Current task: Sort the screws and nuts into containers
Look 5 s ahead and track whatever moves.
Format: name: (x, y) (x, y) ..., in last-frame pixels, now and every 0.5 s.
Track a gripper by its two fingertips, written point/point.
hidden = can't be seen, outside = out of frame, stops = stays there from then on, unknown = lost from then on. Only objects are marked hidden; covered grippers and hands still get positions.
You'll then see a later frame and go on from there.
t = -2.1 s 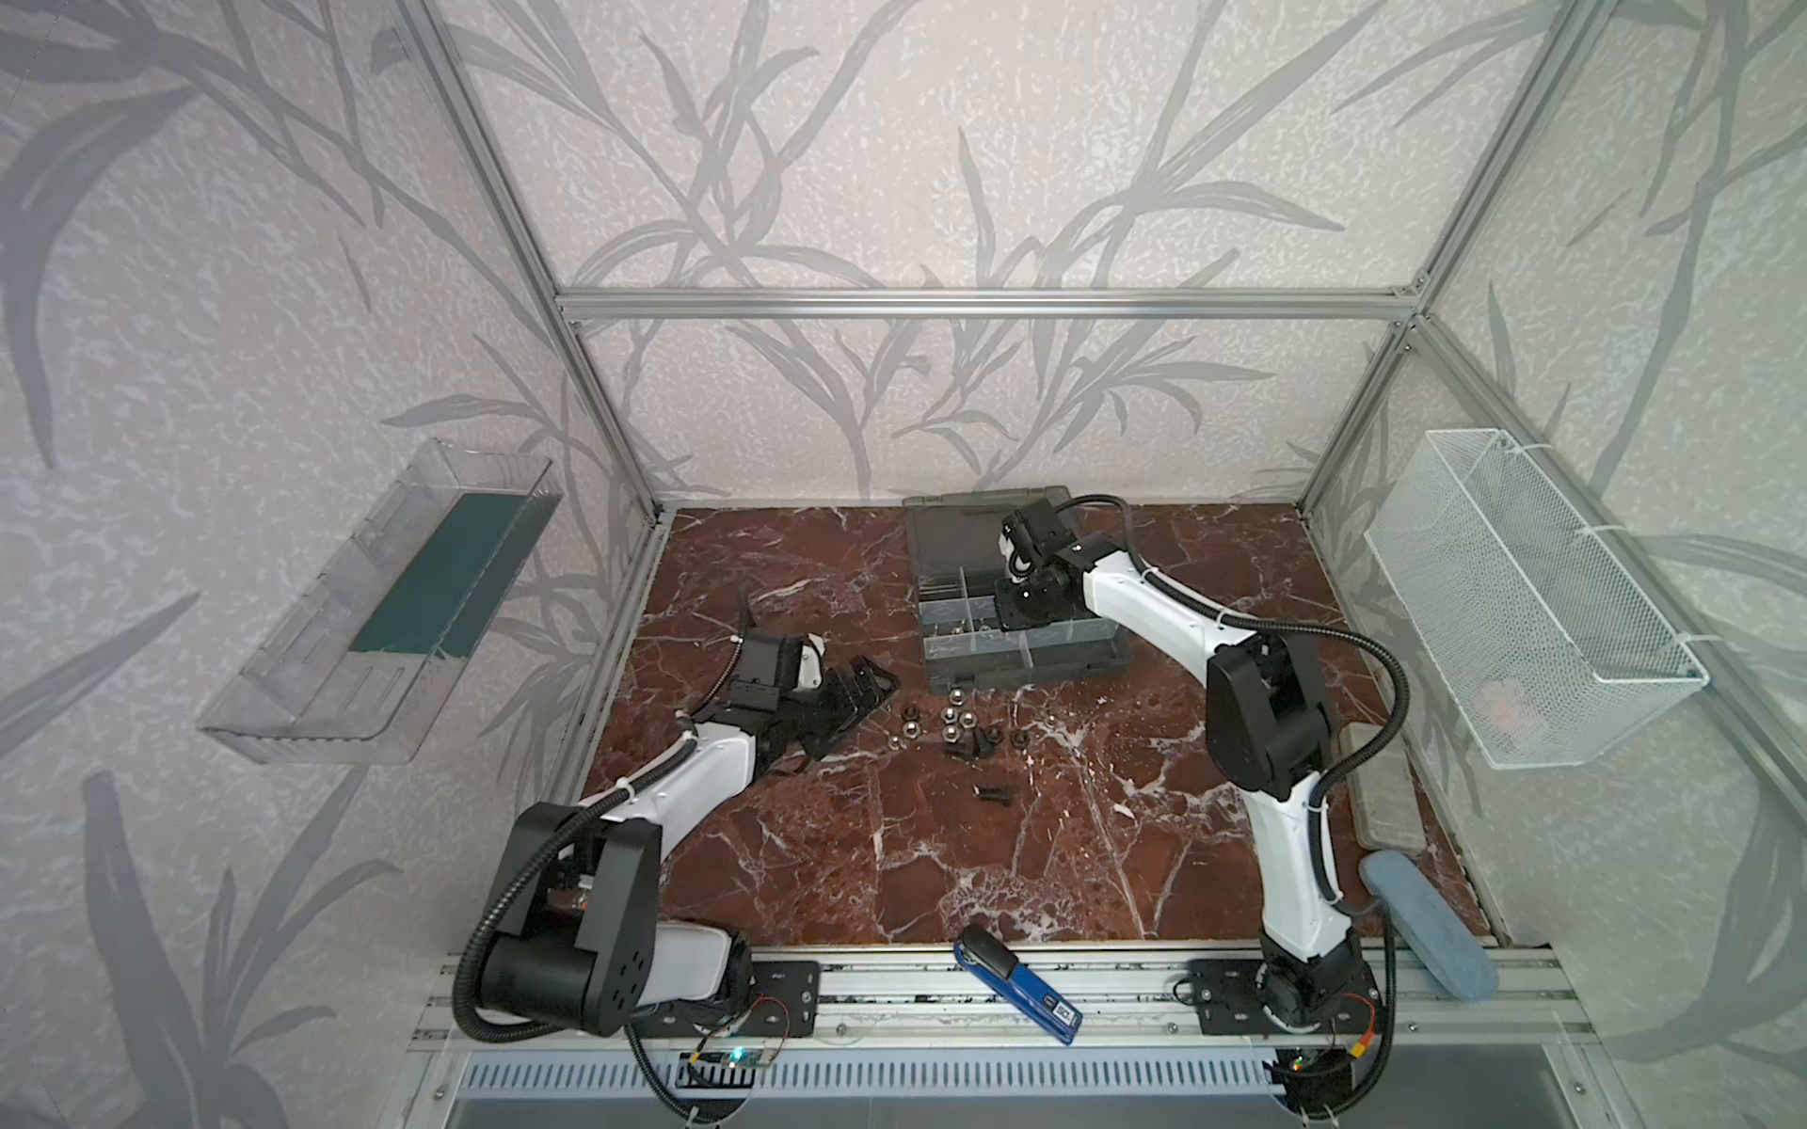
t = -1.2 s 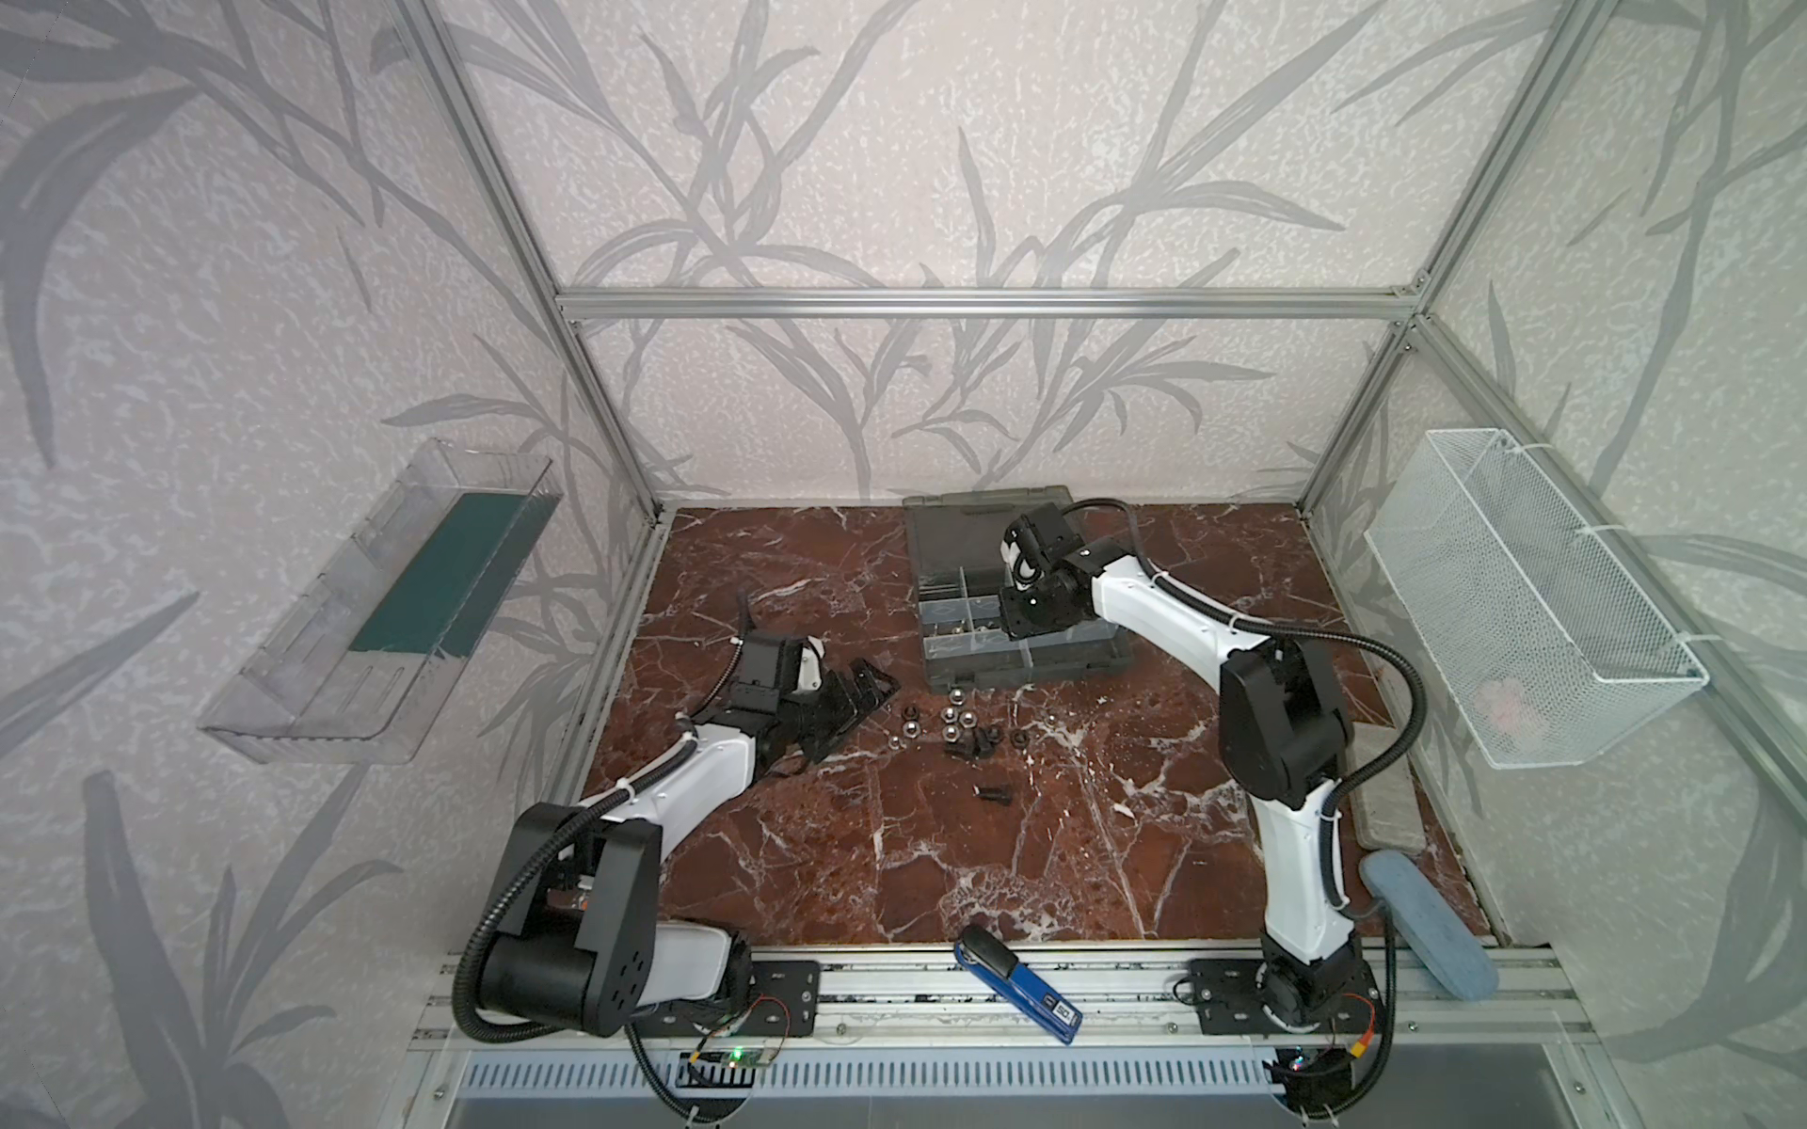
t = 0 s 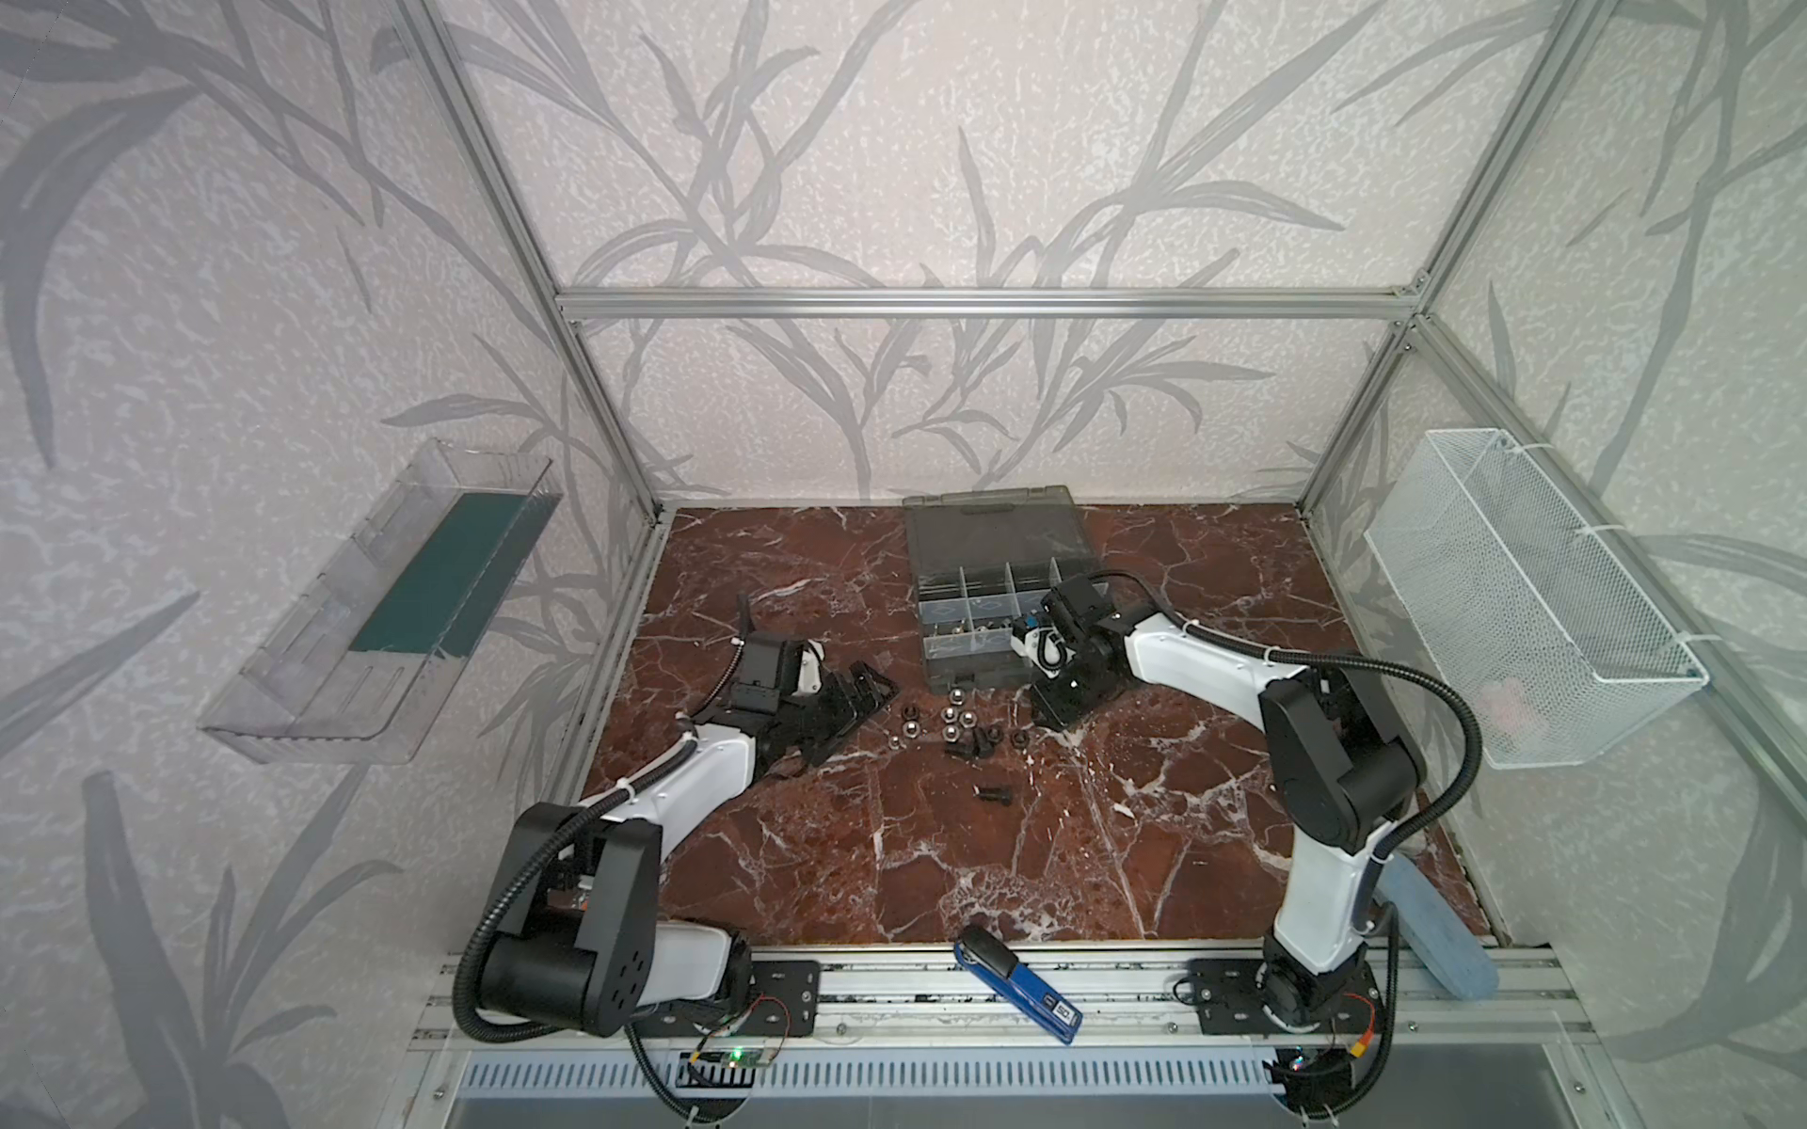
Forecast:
small metal nut: (1033, 708) (1033, 708) (1033, 708) (1030, 693) (1011, 615) (996, 611) stops
robot's left gripper: (855, 731)/(898, 690) (854, 732)/(897, 691) (854, 732)/(897, 691) (854, 732)/(897, 691) (855, 729)/(898, 688) (855, 729)/(898, 688) (855, 729)/(897, 688) (846, 738)/(891, 697) (843, 736)/(886, 694) (818, 738)/(852, 691) (815, 742)/(849, 694)
robot's right gripper: (1035, 722)/(1056, 708) (1029, 719)/(1046, 708) (1031, 717)/(1043, 710) (1037, 715)/(1039, 714) (999, 605)/(1002, 603) (991, 602)/(993, 601) (989, 600)/(997, 597) (982, 606)/(1003, 597) (953, 674)/(971, 659) (899, 756)/(914, 735) (887, 756)/(901, 736)

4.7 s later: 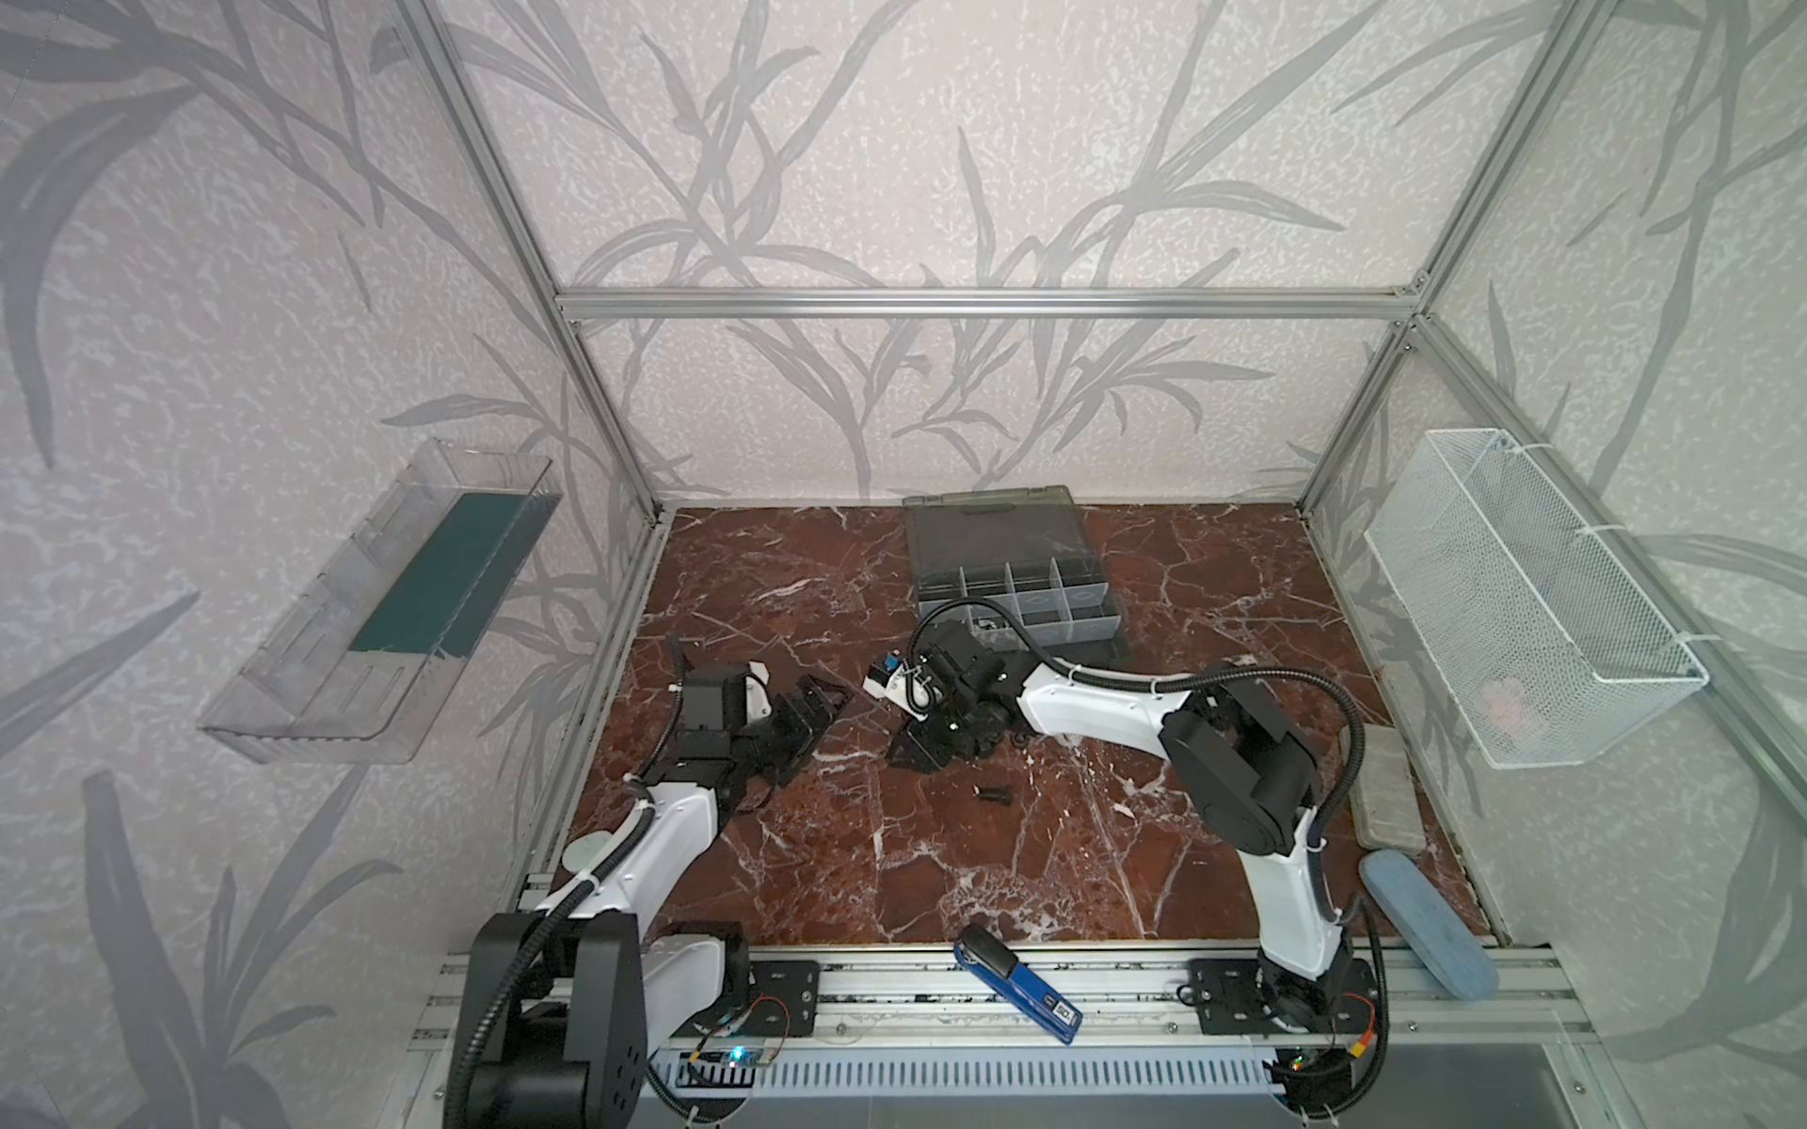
robot's left gripper: (815, 741)/(849, 693) (816, 742)/(849, 694) (817, 741)/(850, 693) (820, 745)/(852, 697) (820, 744)/(853, 696) (833, 737)/(868, 690) (840, 740)/(877, 694) (840, 741)/(877, 695) (846, 738)/(884, 692) stops
robot's right gripper: (888, 761)/(903, 741) (883, 751)/(898, 732) (890, 753)/(901, 739) (897, 746)/(900, 742) (922, 718)/(925, 716) (1003, 608)/(1005, 607) (1004, 612)/(1006, 610) (995, 613)/(1012, 604) (1007, 631)/(1030, 616) (1020, 738)/(1045, 720) (1012, 756)/(1038, 738)

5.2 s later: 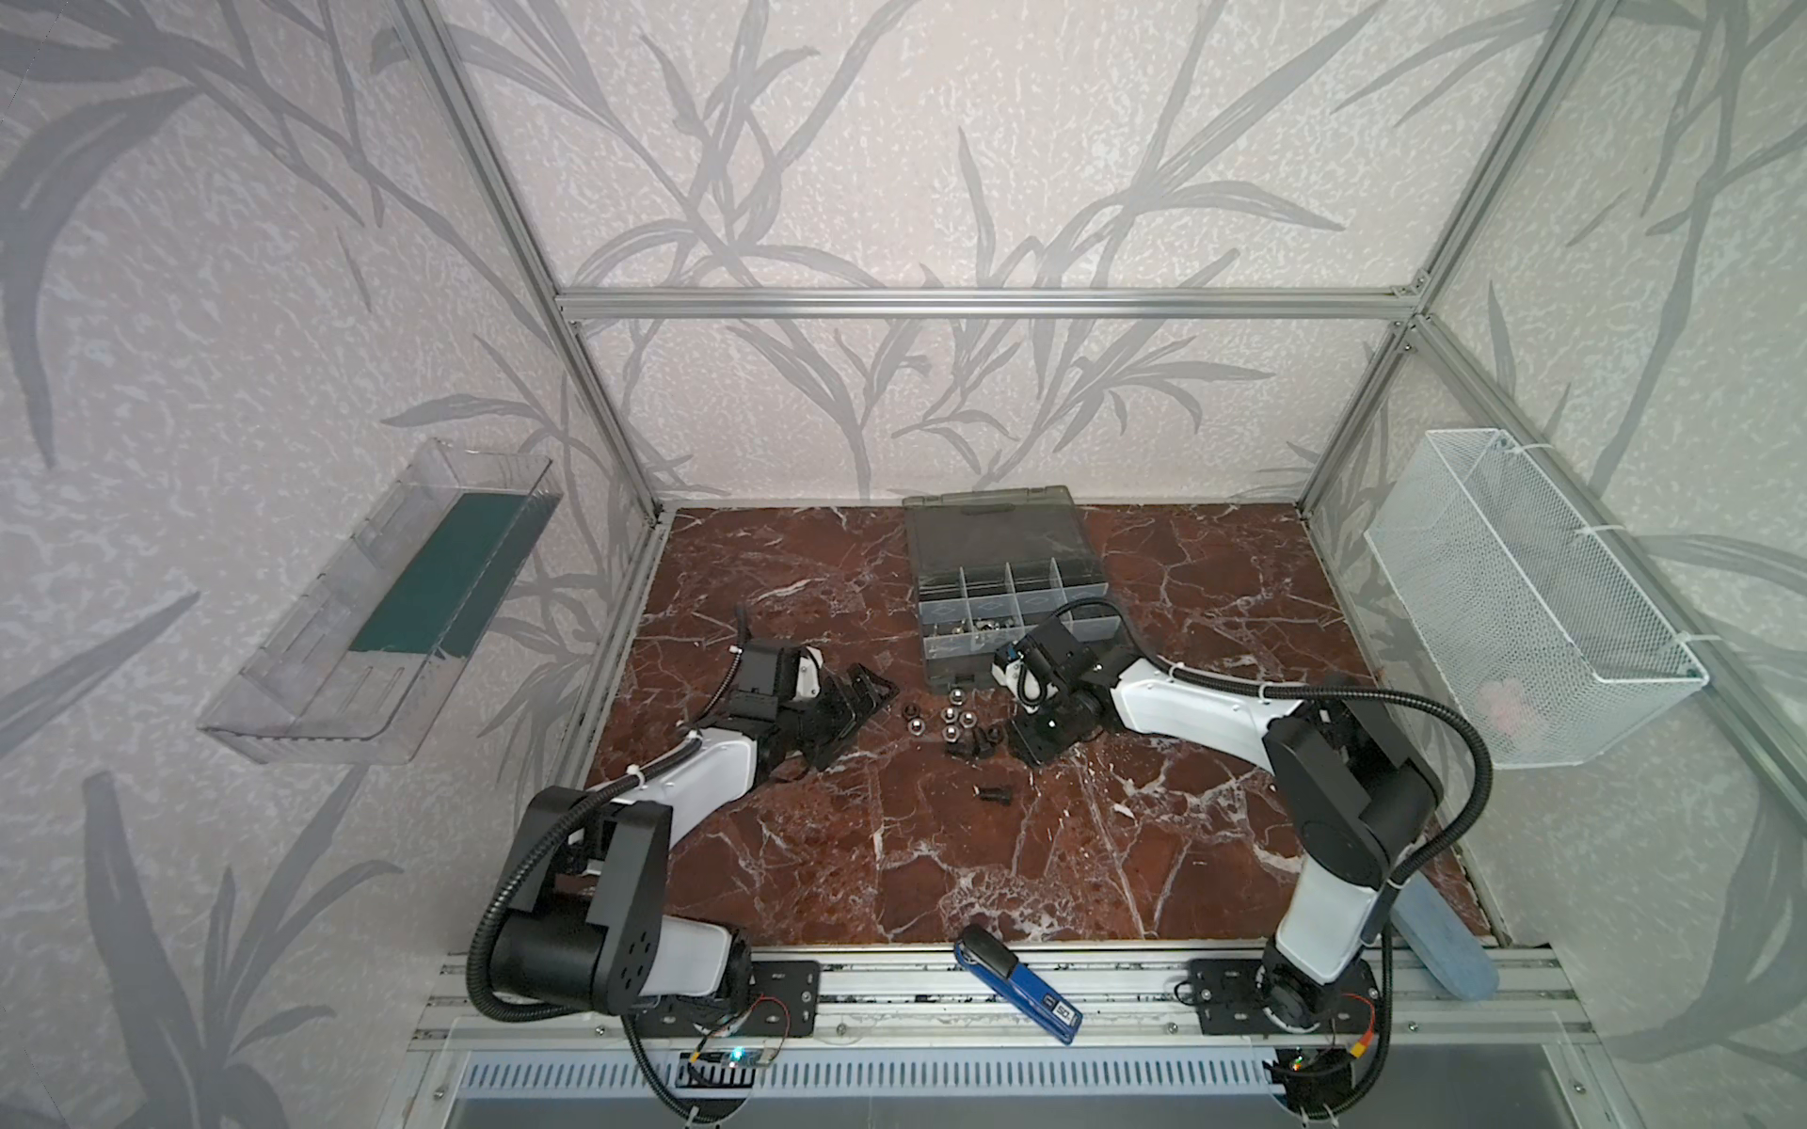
black screw: (1014, 739) (1024, 714) (1034, 689) (1045, 663) (1053, 601) (1048, 610) hidden hidden hidden hidden hidden
robot's right gripper: (1011, 752)/(1038, 735) (1008, 745)/(1031, 731) (1014, 741)/(1026, 733) (1031, 648)/(1044, 642) (1041, 587)/(1055, 583) (1042, 602)/(1056, 598) (1033, 606)/(1058, 596) (1007, 681)/(1032, 664) (997, 723)/(1022, 707) (987, 736)/(1011, 719) (990, 733)/(1004, 723)

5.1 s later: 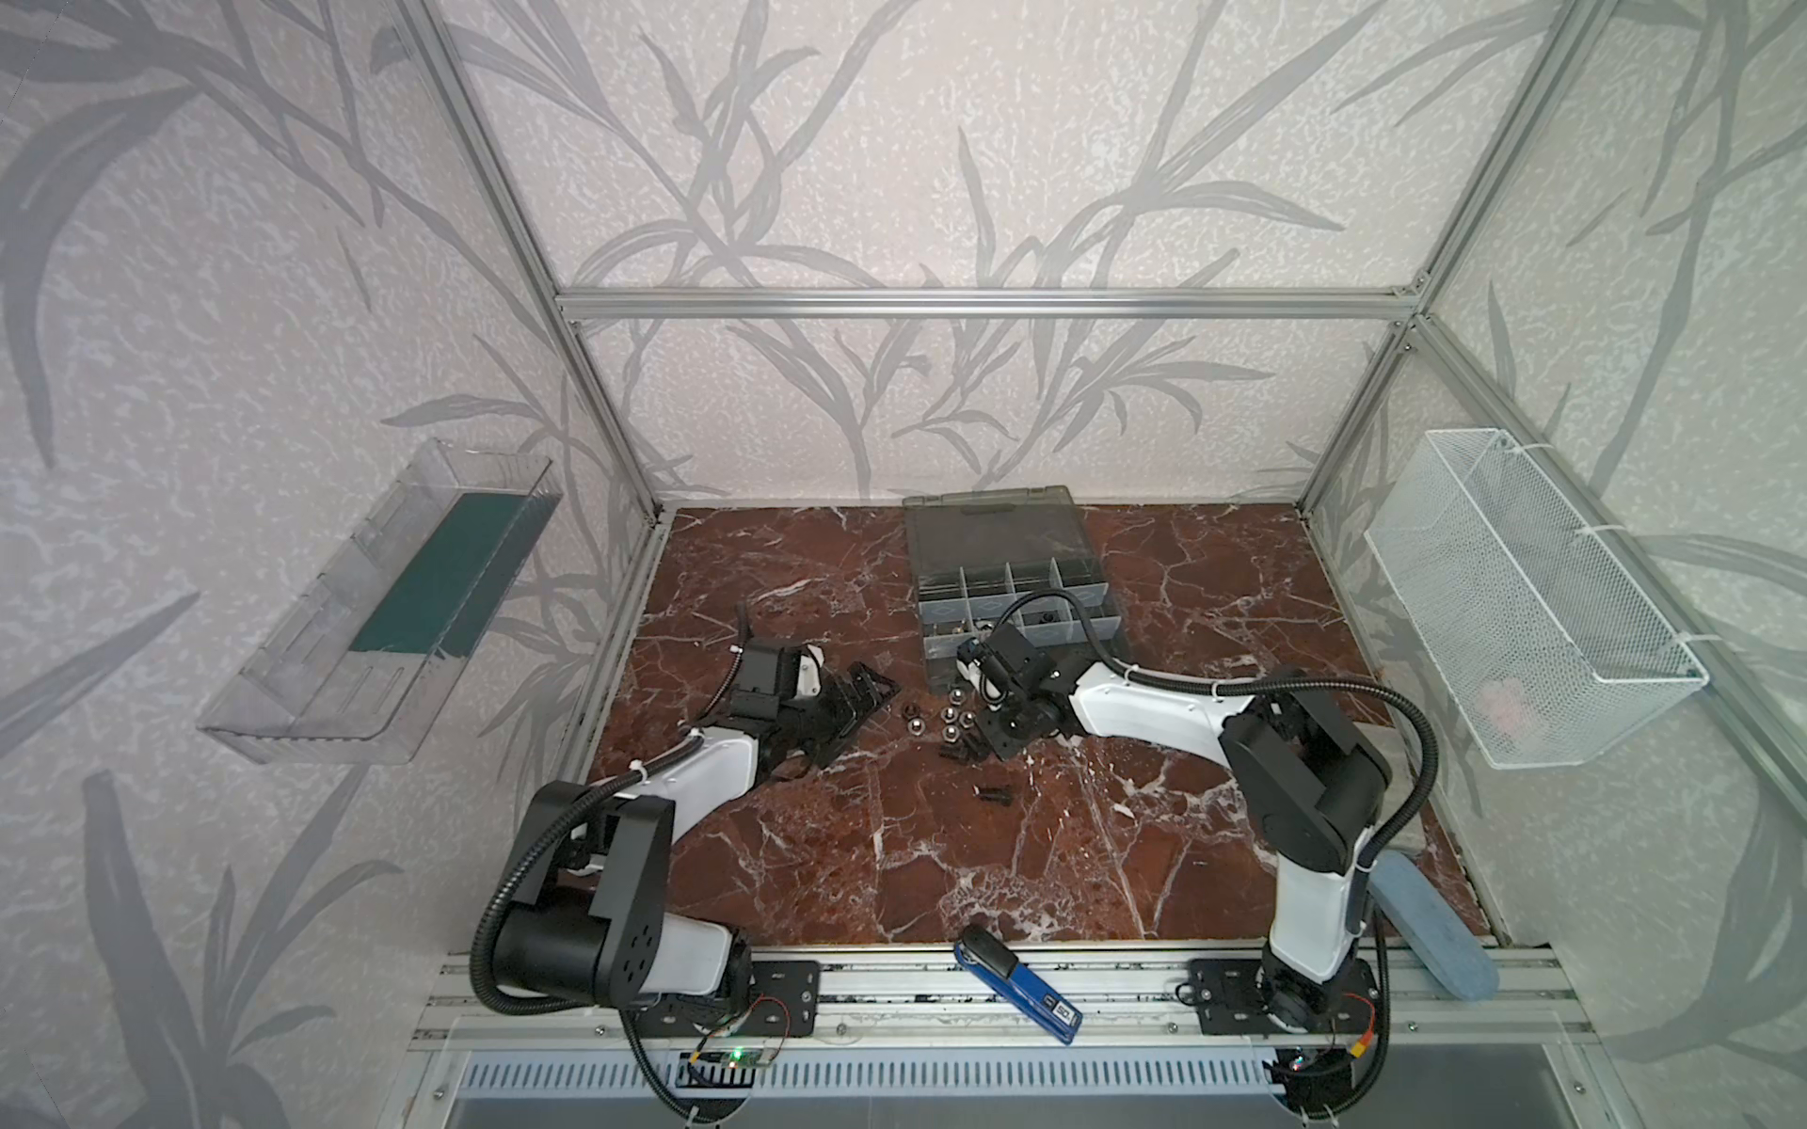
black screw: (994, 739) (1002, 742) (1002, 742) (1002, 742) (1002, 742) (1002, 742) (1031, 697) (1054, 627) (1051, 617) hidden hidden
robot's left gripper: (861, 732)/(899, 689) (861, 733)/(899, 689) (861, 734)/(899, 690) (861, 734)/(899, 690) (861, 734)/(899, 690) (861, 734)/(899, 690) (861, 734)/(899, 690) (861, 734)/(899, 690) (861, 733)/(898, 689) (854, 707)/(901, 669) (872, 698)/(935, 679)
robot's right gripper: (992, 732)/(1006, 722) (1008, 724)/(1023, 713) (1000, 727)/(1025, 709) (997, 740)/(1022, 723) (1002, 741)/(1019, 730) (1000, 734)/(1014, 725) (1018, 696)/(1032, 688) (1054, 598)/(1068, 593) (1040, 614)/(1053, 609) (1038, 605)/(1066, 595) (1061, 624)/(1091, 615)

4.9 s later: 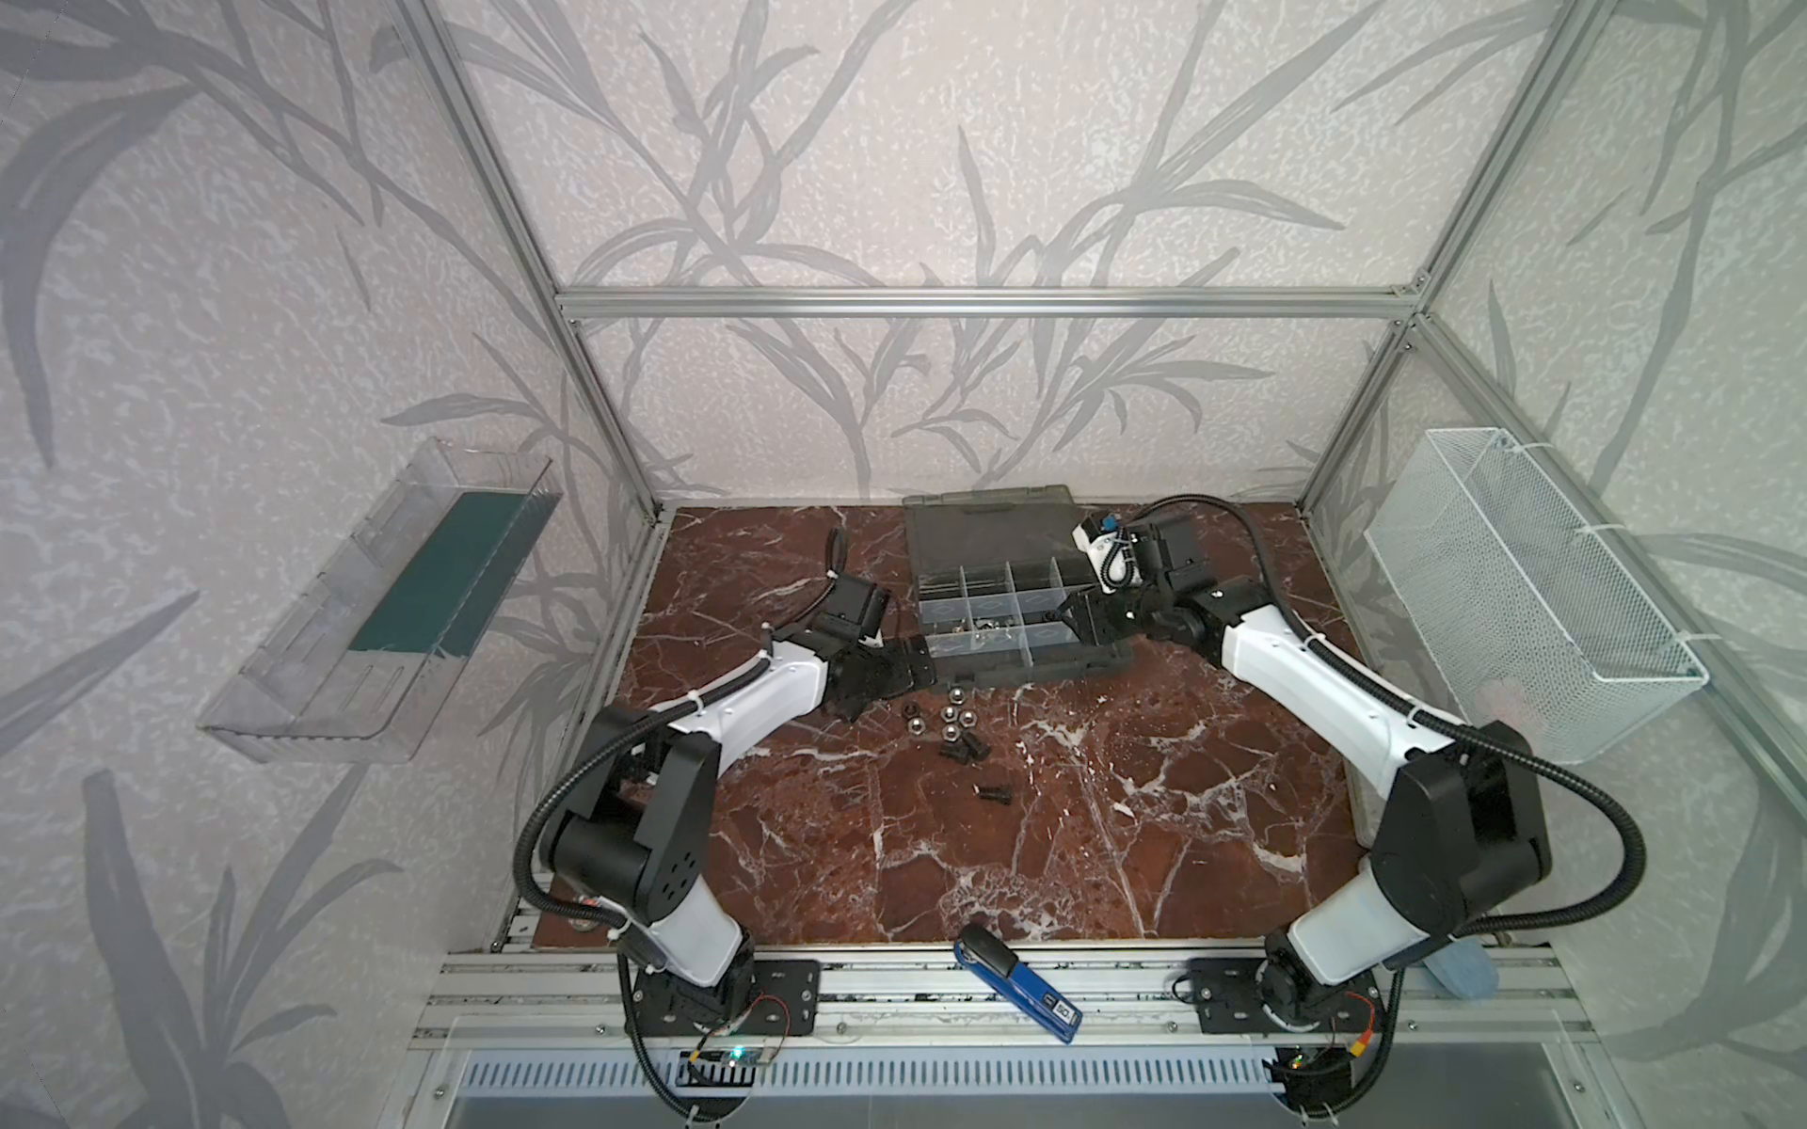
robot's left gripper: (872, 694)/(932, 671) (858, 711)/(924, 706) (872, 706)/(928, 706) (889, 711)/(930, 713) (898, 712)/(924, 714) (915, 712)/(919, 712) (938, 633)/(945, 633) (1033, 572)/(1039, 572) (1061, 599)/(1067, 599) (1055, 602)/(1062, 602) (1042, 605)/(1066, 605)
robot's right gripper: (1059, 613)/(1089, 603) (1063, 650)/(1093, 642) (1063, 648)/(1092, 641) (1063, 649)/(1092, 642) (1063, 651)/(1092, 644) (1063, 651)/(1093, 644) (1083, 640)/(1113, 635) (1117, 652)/(1150, 652) (1122, 664)/(1155, 665) stops

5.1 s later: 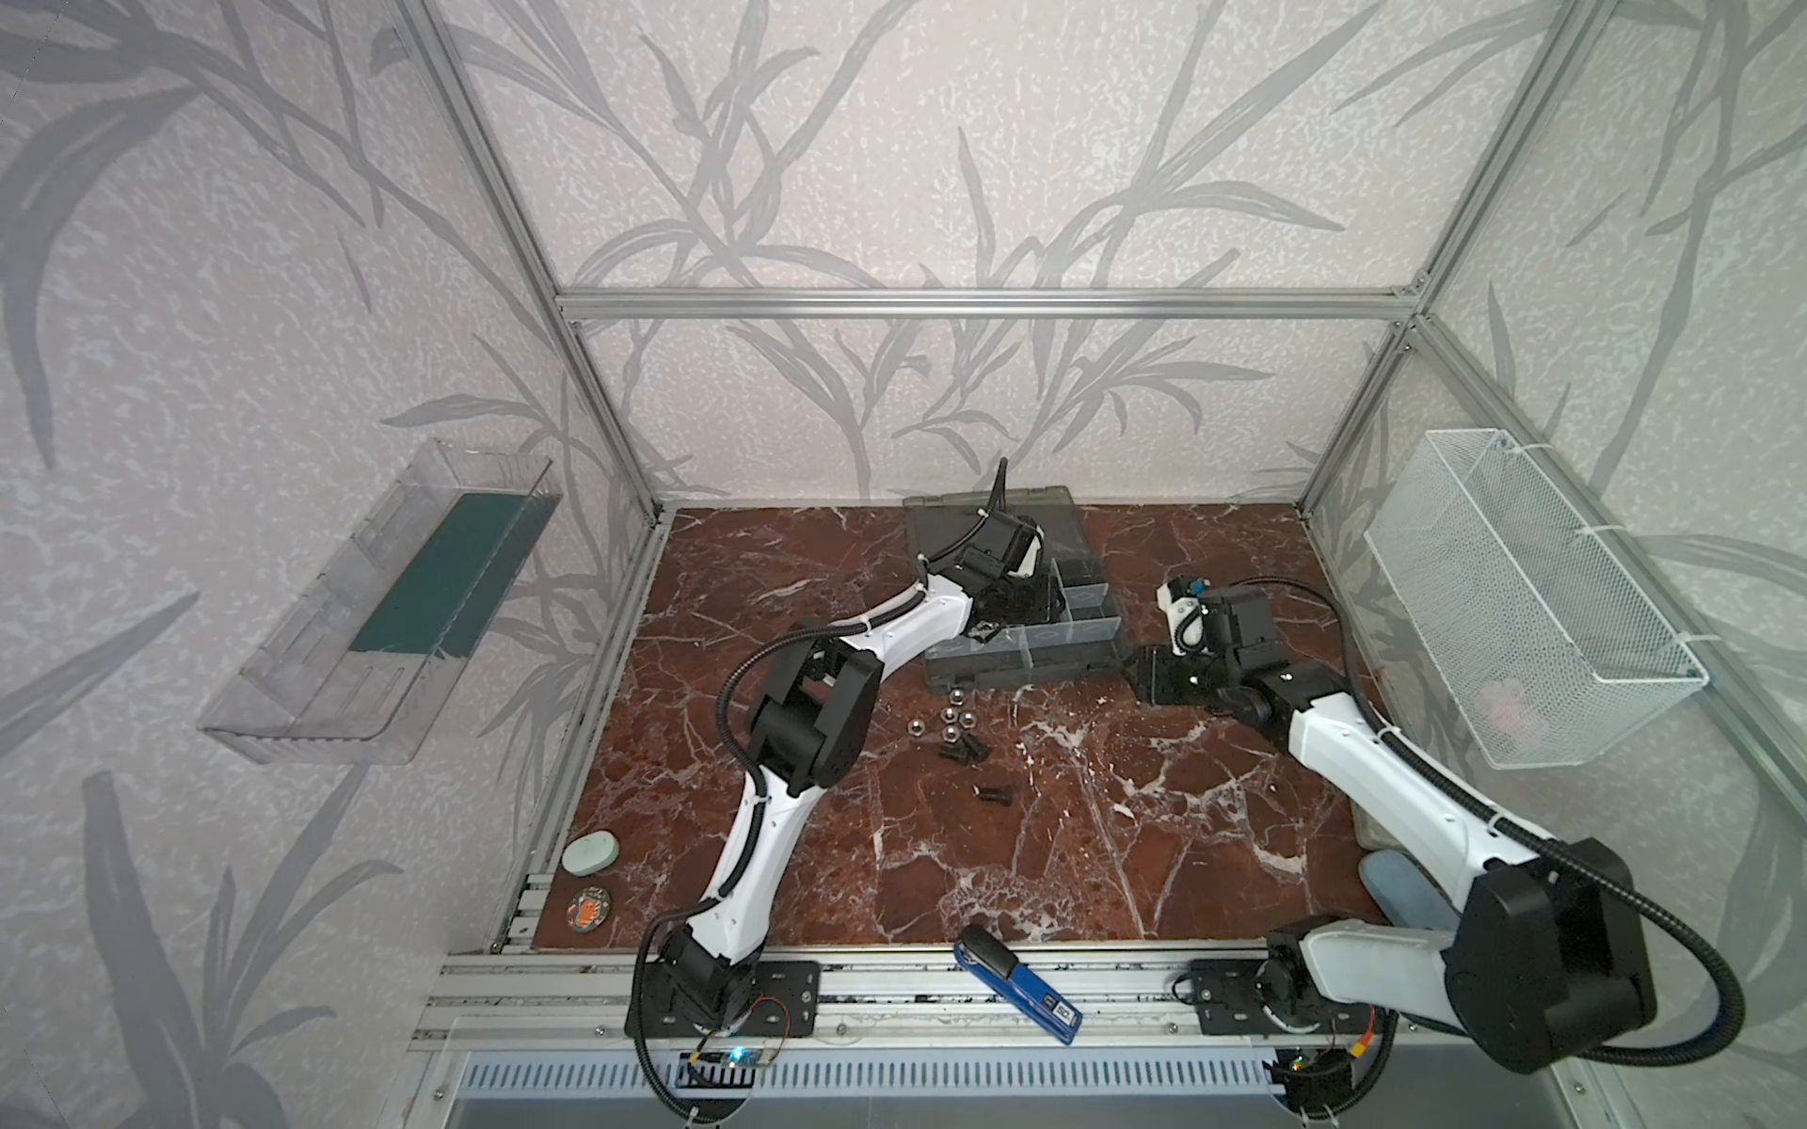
robot's left gripper: (1040, 605)/(1068, 605) (1009, 582)/(1045, 579) (921, 690)/(962, 680) (871, 736)/(920, 727) (882, 737)/(928, 732) (891, 735)/(927, 731) (902, 728)/(923, 726) (910, 728)/(922, 727) (945, 673)/(955, 672) (1056, 572)/(1065, 571) (1104, 585)/(1113, 584)
robot's right gripper: (1122, 668)/(1155, 668) (1103, 675)/(1132, 672) (1042, 706)/(1070, 697) (1007, 704)/(1037, 694) (1011, 702)/(1042, 692) (1015, 699)/(1046, 689) (1017, 697)/(1048, 688) (1021, 691)/(1052, 682) (1066, 674)/(1098, 670) (1127, 672)/(1161, 676) (1142, 681)/(1177, 686)

